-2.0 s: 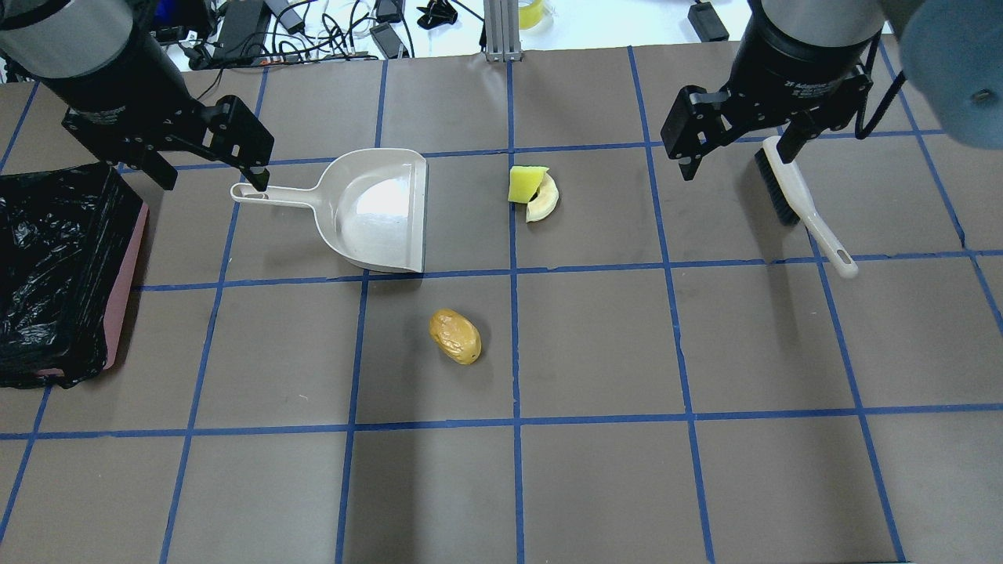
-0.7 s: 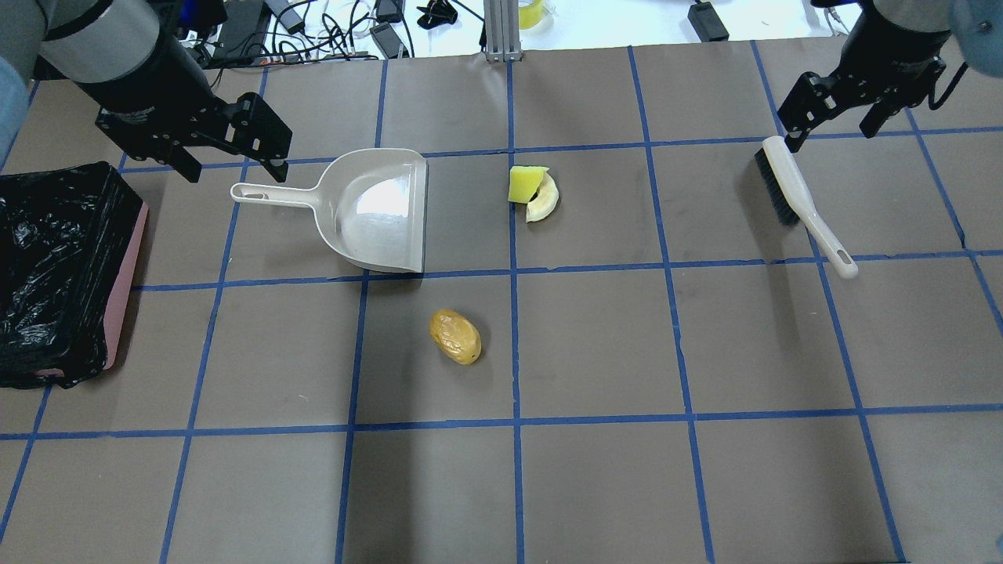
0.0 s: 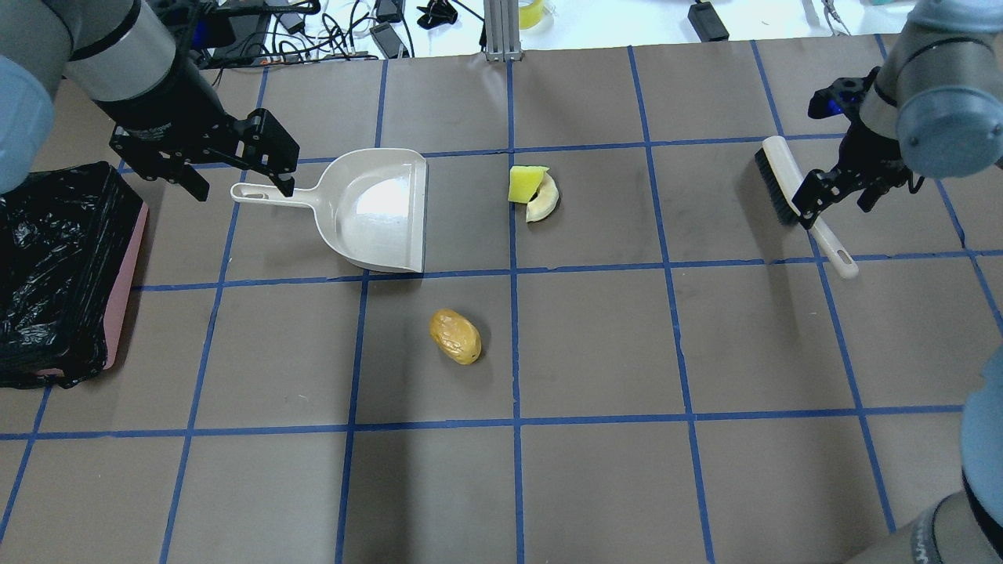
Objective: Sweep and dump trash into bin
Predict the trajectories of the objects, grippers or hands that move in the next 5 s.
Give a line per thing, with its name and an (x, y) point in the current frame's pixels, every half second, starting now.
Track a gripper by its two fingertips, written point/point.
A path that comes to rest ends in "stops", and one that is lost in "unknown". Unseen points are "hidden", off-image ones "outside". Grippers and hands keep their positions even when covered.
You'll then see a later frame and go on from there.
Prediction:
beige dustpan: (354, 208) (354, 208) (354, 208) (354, 208) (354, 208) (354, 208) (354, 207) (356, 200) (365, 197) (374, 198) (377, 200)
white hand brush with black bristles: (802, 202) (802, 202) (802, 202) (801, 201) (804, 194) (769, 193) (729, 192) (666, 198) (611, 204) (583, 213) (553, 222)
robot's left gripper: (211, 195)/(289, 190) (224, 173)/(295, 175) (201, 149)/(254, 171) (231, 152)/(255, 190) (256, 174)/(269, 213) (266, 172)/(275, 212) (278, 184)/(283, 221) (285, 198)/(286, 214) (296, 200)/(297, 215) (304, 200)/(305, 215) (307, 201)/(308, 217)
robot's right gripper: (804, 224)/(859, 209) (795, 257)/(846, 243) (804, 255)/(843, 244) (818, 252)/(834, 247) (829, 244)/(846, 239) (812, 236)/(830, 231) (737, 240)/(756, 236) (676, 250)/(694, 247) (607, 251)/(625, 249) (586, 258)/(603, 257) (553, 273)/(569, 272)

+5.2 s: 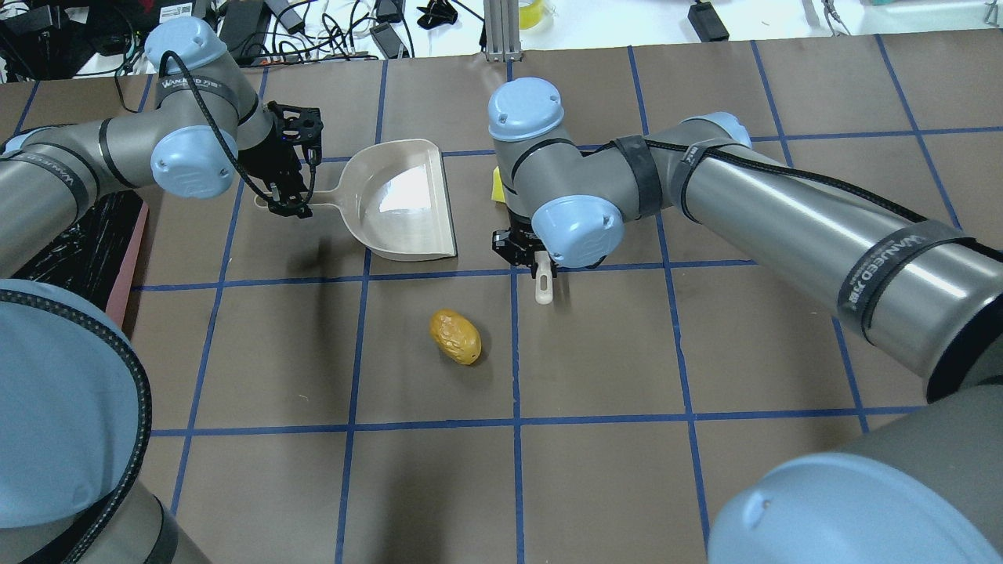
beige dustpan: (378, 201) (378, 201) (378, 201) (376, 201) (364, 216) (338, 259) (334, 294) (337, 311) stops
white hand brush with black bristles: (539, 224) (485, 219) (439, 216) (412, 207) (463, 207) (524, 282) (550, 356) (534, 392) (505, 380) (471, 353) (432, 333)
yellow sponge piece: (509, 185) (450, 190) (386, 181) (372, 189) (361, 204) (336, 243) (332, 276) (335, 293) stops
pale curved food piece: hidden hidden hidden hidden (391, 201) (370, 242) (367, 276) (370, 293) (370, 295) (370, 295) hidden
robot's left gripper: (307, 202)/(308, 217) (307, 202)/(307, 217) (307, 203)/(308, 218) (306, 202)/(306, 218) (293, 210)/(292, 226) (266, 242)/(262, 259) (261, 281)/(257, 299) (260, 296)/(256, 314) stops
robot's right gripper: (535, 274)/(552, 273) (480, 266)/(496, 266) (433, 265)/(450, 266) (401, 255)/(418, 256) (459, 256)/(478, 256) (518, 330)/(539, 330) (534, 412)/(554, 416) (511, 444)/(530, 450) (481, 431)/(499, 437) (427, 395)/(445, 400) (367, 362)/(385, 366)

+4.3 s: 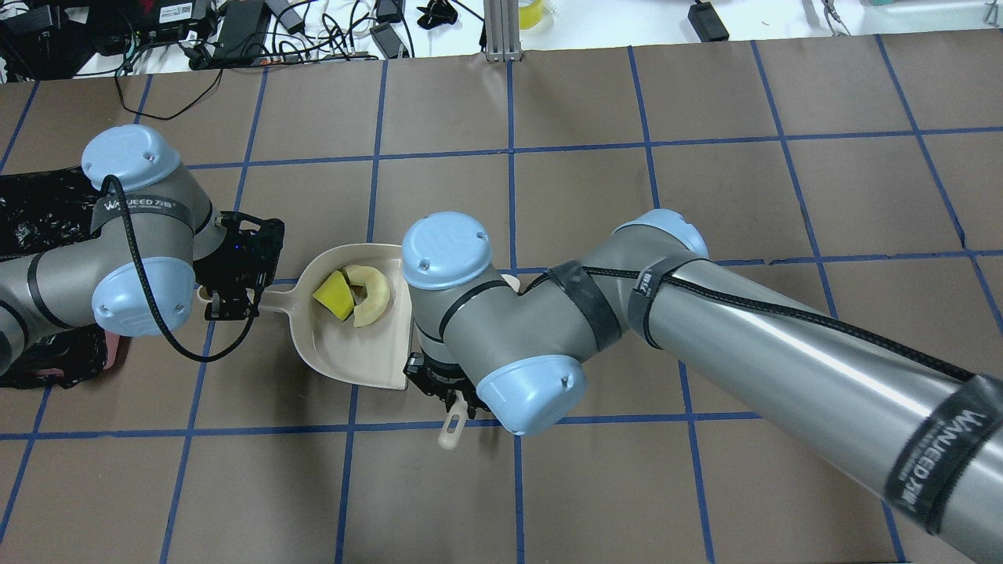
beige dustpan: (337, 313) (336, 313) (334, 313) (333, 305) (331, 296) (308, 279) (248, 244) (137, 206) (42, 225) (4, 264) (0, 267)
white hand brush with black bristles: (484, 360) (446, 340) (407, 320) (413, 309) (421, 303) (479, 250) (641, 171) (770, 166) (794, 180) (816, 190) (818, 196)
yellow sponge piece: (334, 295) (330, 294) (327, 293) (328, 288) (329, 283) (302, 267) (237, 237) (150, 201) hidden hidden hidden
pale curved food piece: (370, 295) hidden hidden hidden hidden (330, 260) (265, 226) (148, 189) (42, 215) hidden hidden
orange-brown potato: hidden hidden hidden hidden hidden (357, 281) (289, 252) (163, 229) (49, 257) hidden hidden
robot's left gripper: (260, 297)/(256, 316) (260, 297)/(256, 316) (259, 298)/(255, 316) (260, 295)/(257, 314) (261, 293)/(259, 311) (238, 287)/(237, 306) (167, 261)/(167, 280) (34, 244)/(38, 261) outside outside outside
robot's right gripper: (453, 407)/(470, 413) (384, 373)/(402, 377) (359, 358)/(378, 361) (389, 354)/(407, 356) (401, 355)/(420, 356) (459, 297)/(478, 298) (641, 221)/(662, 220) (791, 219)/(810, 218) (805, 231)/(823, 229) (829, 240)/(847, 239) (828, 244)/(846, 243)

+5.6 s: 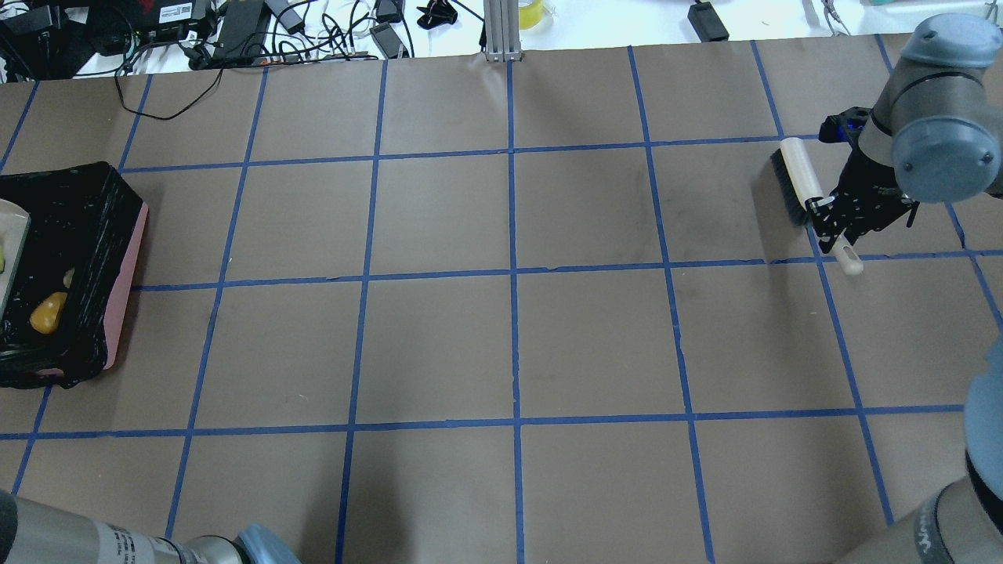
beige dustpan: (5, 251) (5, 223) (3, 202) (3, 200) (11, 224) (52, 223) (157, 185) (227, 171) (303, 185) (325, 202) (338, 216)
yellow sponge piece: hidden hidden (2, 240) (17, 256) (50, 236) hidden (122, 254) stops
pale curved food piece: (0, 255) hidden hidden hidden hidden hidden (166, 269) stops
orange-brown potato: (49, 312) (49, 288) (49, 285) (49, 285) (49, 285) hidden (136, 296) stops
pink bin with black liner: (60, 274) (60, 274) (60, 274) (60, 274) (60, 274) (66, 279) (111, 297) stops
robot's left gripper: outside outside outside outside outside outside (63, 175)/(62, 197) (141, 170)/(140, 190) (229, 188)/(228, 205) (262, 207)/(260, 223) (271, 211)/(268, 227)
robot's right gripper: (824, 249)/(842, 248) (822, 250)/(843, 248) (812, 246)/(857, 243) (823, 199)/(887, 194) (792, 135)/(868, 129) (712, 109)/(798, 105) (702, 101)/(791, 98) (703, 115)/(792, 111) stops

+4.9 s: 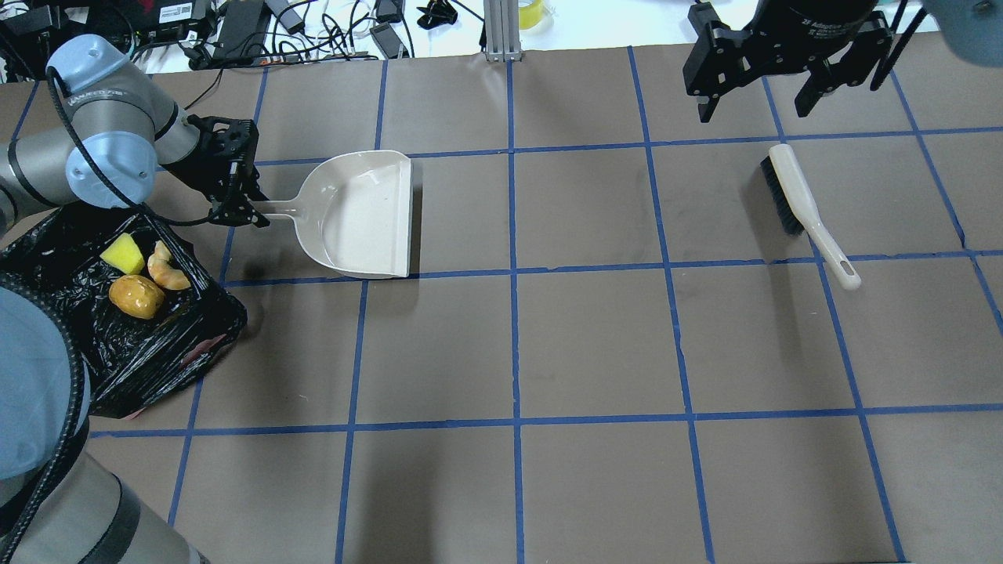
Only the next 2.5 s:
robot's left gripper: (270, 210)/(267, 226) (277, 197)/(271, 233) (281, 167)/(282, 213) (281, 151)/(308, 193) (247, 165)/(295, 198) (213, 181)/(281, 195)

